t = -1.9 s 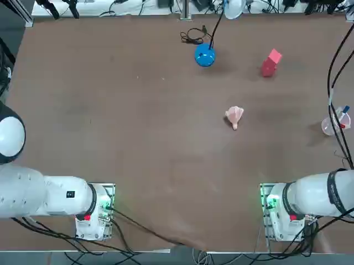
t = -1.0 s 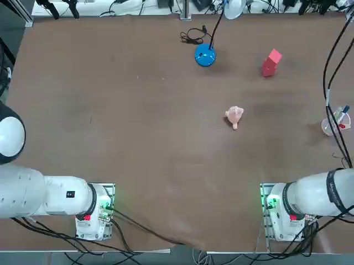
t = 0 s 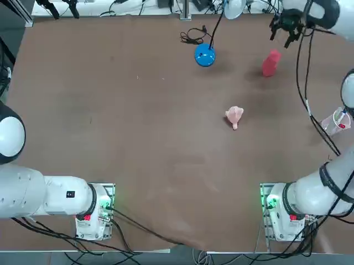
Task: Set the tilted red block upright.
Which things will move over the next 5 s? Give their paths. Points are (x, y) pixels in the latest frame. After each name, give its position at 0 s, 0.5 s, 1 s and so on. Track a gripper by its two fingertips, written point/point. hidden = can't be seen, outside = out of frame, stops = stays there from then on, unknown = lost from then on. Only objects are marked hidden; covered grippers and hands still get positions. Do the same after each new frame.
right gripper: (272, 40)/(286, 47) (272, 44)/(285, 53) (272, 49)/(285, 59) (272, 51)/(284, 61) (271, 49)/(283, 60) (270, 50)/(282, 61) (269, 51)/(280, 62) (269, 52)/(279, 63) (268, 53)/(279, 64) stops

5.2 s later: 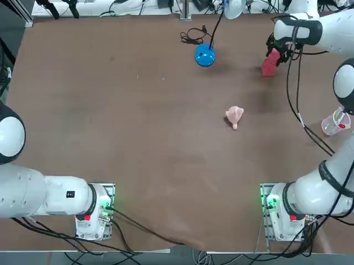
right gripper: (267, 56)/(277, 66) (268, 55)/(279, 61) (268, 56)/(280, 57) (268, 58)/(281, 55) (268, 60)/(281, 56) stops

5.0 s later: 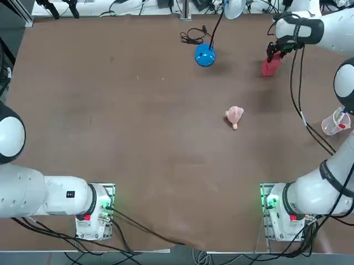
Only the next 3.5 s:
right gripper: (269, 62)/(282, 58) (267, 61)/(281, 58) (266, 59)/(281, 58) (269, 56)/(284, 54) (273, 49)/(288, 48) (278, 38)/(294, 36) (285, 20)/(303, 19) (284, 12)/(300, 12)

